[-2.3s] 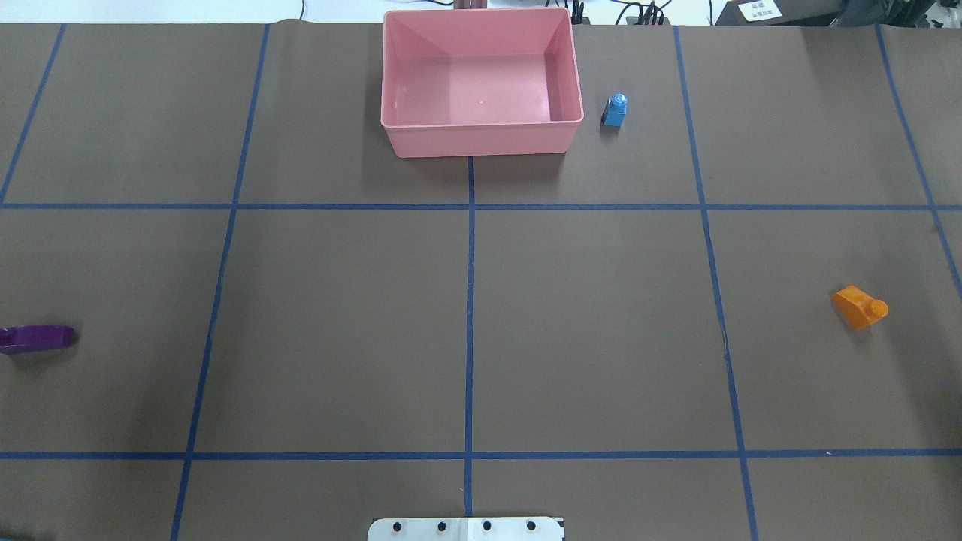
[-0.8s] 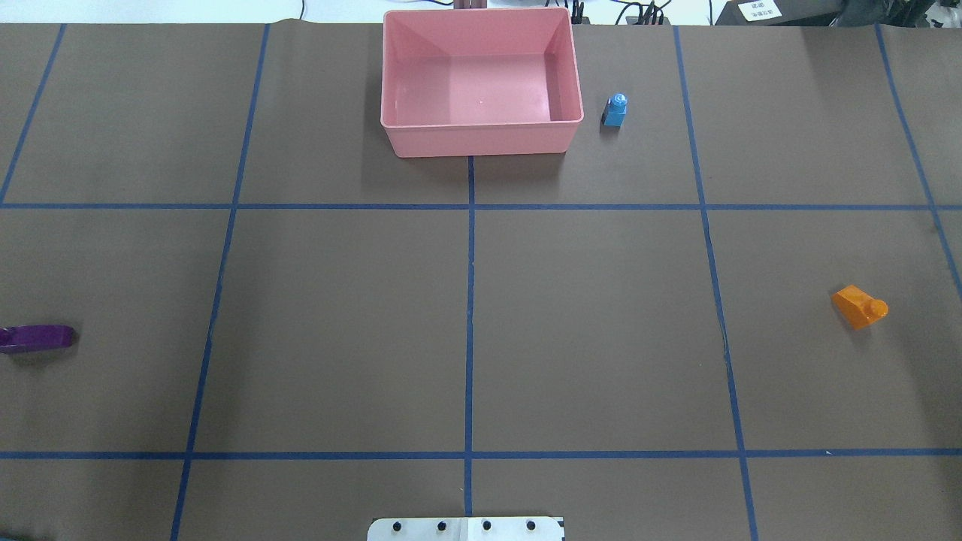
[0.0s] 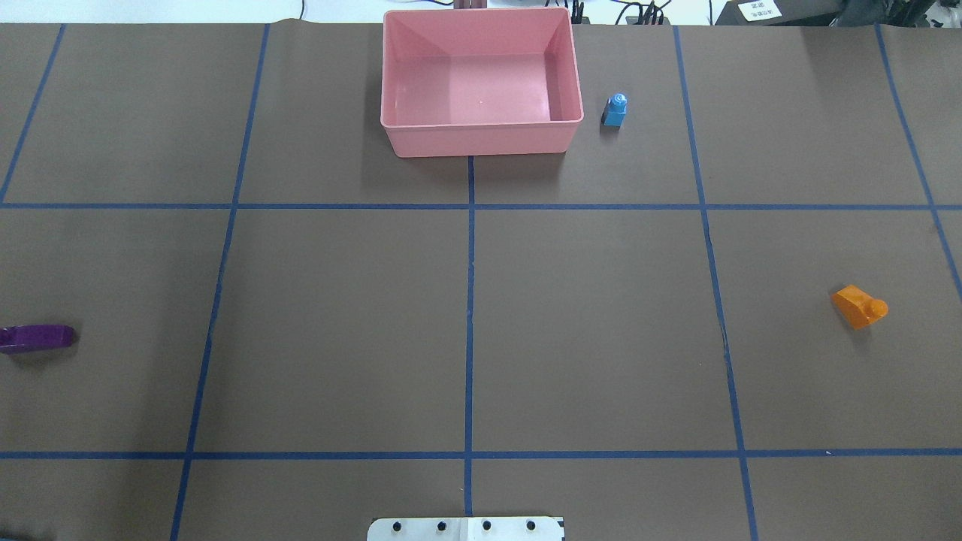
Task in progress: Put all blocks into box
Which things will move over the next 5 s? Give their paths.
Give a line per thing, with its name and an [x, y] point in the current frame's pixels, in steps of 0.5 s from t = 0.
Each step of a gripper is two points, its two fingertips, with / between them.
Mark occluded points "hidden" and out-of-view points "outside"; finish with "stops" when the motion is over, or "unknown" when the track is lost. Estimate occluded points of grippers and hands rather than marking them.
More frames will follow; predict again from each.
green block: hidden hidden hidden hidden hidden hidden hidden [888, 176] [715, 89] [577, 61] [511, 66]
robot's left gripper: outside outside outside outside outside outside outside outside outside/[13, 306] outside/[14, 310] [22, 300]/[38, 346]
robot's right gripper: outside outside outside outside outside outside outside [881, 178]/[900, 181] [705, 80]/[724, 88] [558, 55]/[576, 66] [509, 61]/[525, 73]

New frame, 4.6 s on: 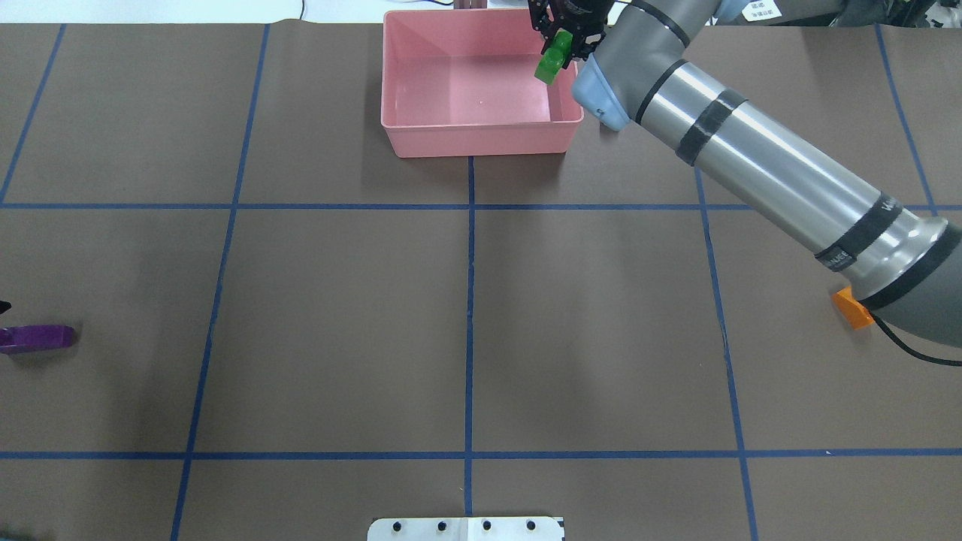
green block: [553, 57] [510, 66] [502, 69] [490, 78] [479, 87] stops
purple block: [35, 338] [35, 338] [40, 334] [86, 296] [132, 259] [236, 158] [357, 60] [391, 77] [426, 94] [439, 101] [439, 101]
robot's left gripper: outside/[15, 314] [26, 307]/[41, 354] [24, 326]/[38, 370] [36, 341]/[42, 359] [122, 271]/[132, 284] [234, 167]/[251, 173] [354, 64]/[374, 65] [406, 50]/[426, 51] [407, 50]/[441, 51] [398, 46]/[451, 48] [398, 46]/[451, 47]
robot's right gripper: [546, 54]/[563, 66] [506, 62]/[522, 74] [500, 57]/[518, 72] [515, 20]/[557, 52] [652, 49]/[699, 75] [750, 133]/[798, 144] [798, 197]/[845, 198] [813, 259]/[858, 254] [821, 308]/[864, 299] [828, 330]/[864, 320] [834, 326]/[860, 318]

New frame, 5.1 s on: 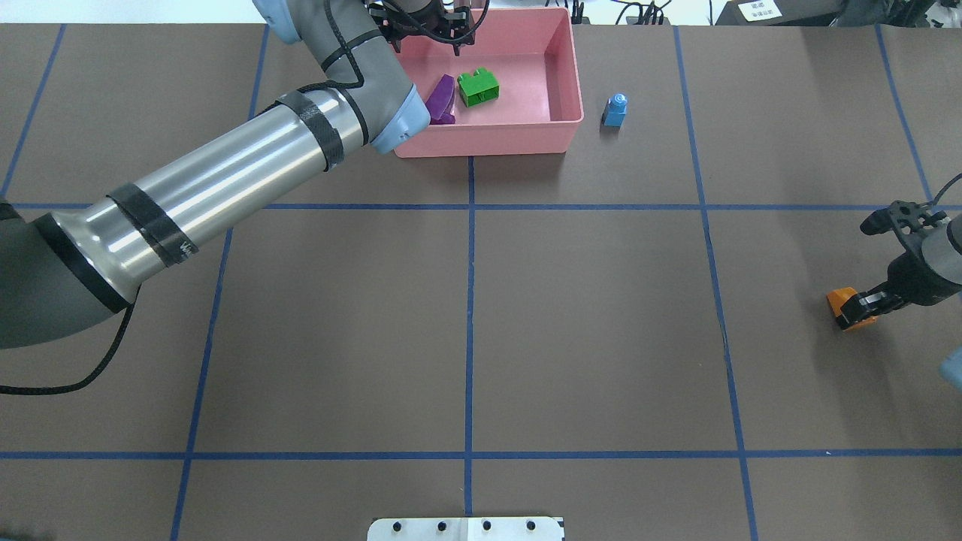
orange block: [852, 308] [817, 233] [773, 159] [658, 99] [557, 55] [516, 82] [490, 107] stops
robot's left gripper: [398, 46]/[451, 48] [399, 42]/[452, 44] [376, 58]/[430, 60] [280, 122]/[334, 137] [166, 205]/[217, 230] [68, 321]/[102, 363] [17, 426]/[17, 489] outside [2, 516]/outside outside outside
robot's right gripper: [837, 325]/[860, 318] [842, 307]/[859, 303] [757, 171]/[777, 169] [619, 79]/[639, 81] [542, 64]/[562, 68] [513, 80]/[533, 85] [502, 66]/[546, 77] [517, 41]/[568, 54] [549, 37]/[600, 47] [575, 50]/[625, 57] [598, 50]/[648, 56]

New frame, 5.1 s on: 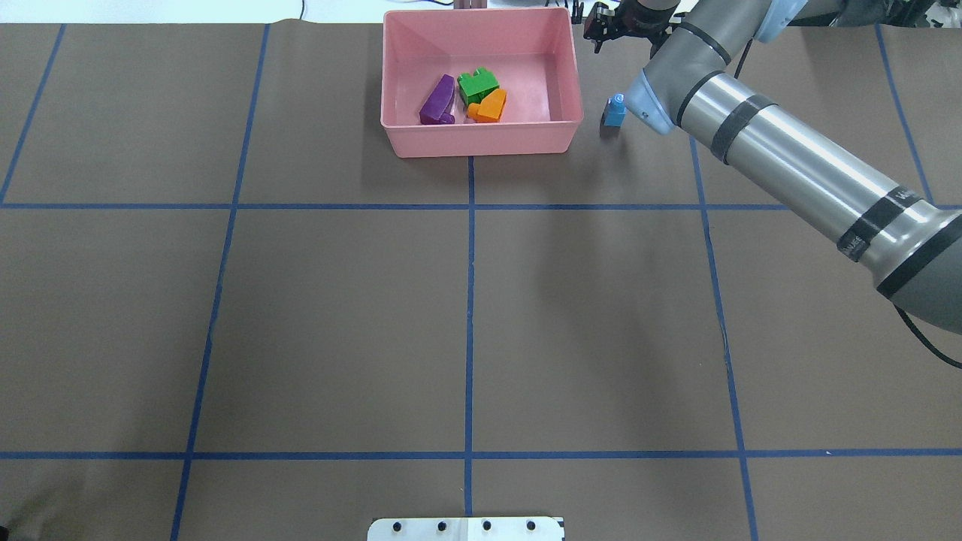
small blue block: [615, 110] [615, 110] [615, 110] [615, 109] [615, 79] [616, 50] [604, 39] [567, 67] [531, 95] [517, 105] [517, 105]
long blue block: hidden [38, 533] [80, 496] [100, 474] [189, 360] [279, 246] [348, 159] [377, 126] [407, 93] [418, 81] [418, 81]
robot's left gripper: outside [17, 536]/outside [78, 490]/[78, 515] [102, 470]/[105, 494] [197, 351]/[205, 371] [279, 212]/[295, 224] [396, 111]/[415, 114] [420, 47]/[439, 46] [395, 23]/[443, 21] [320, 78]/[370, 79] [149, 116]/[198, 132]
robot's right gripper: [600, 52]/[650, 58] [598, 70]/[648, 74] [600, 91]/[648, 95] [602, 110]/[642, 113] [609, 116]/[627, 118] [614, 60]/[632, 64] [566, 32]/[584, 39] [521, 69]/[541, 77] [516, 43]/[565, 62] [630, 30]/[681, 49] [806, 97]/[864, 101]

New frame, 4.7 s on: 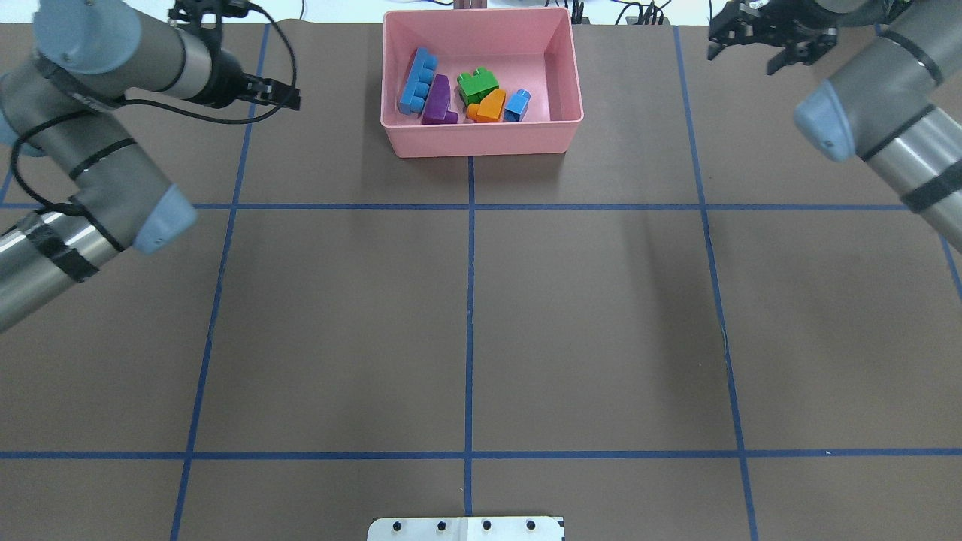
robot's left gripper: [251, 97]/[300, 104] [67, 127]/[116, 147] outside outside outside outside outside outside outside outside outside
robot's right gripper: [707, 56]/[761, 69] [869, 124]/[929, 124] [940, 167]/outside outside outside outside outside outside outside outside outside

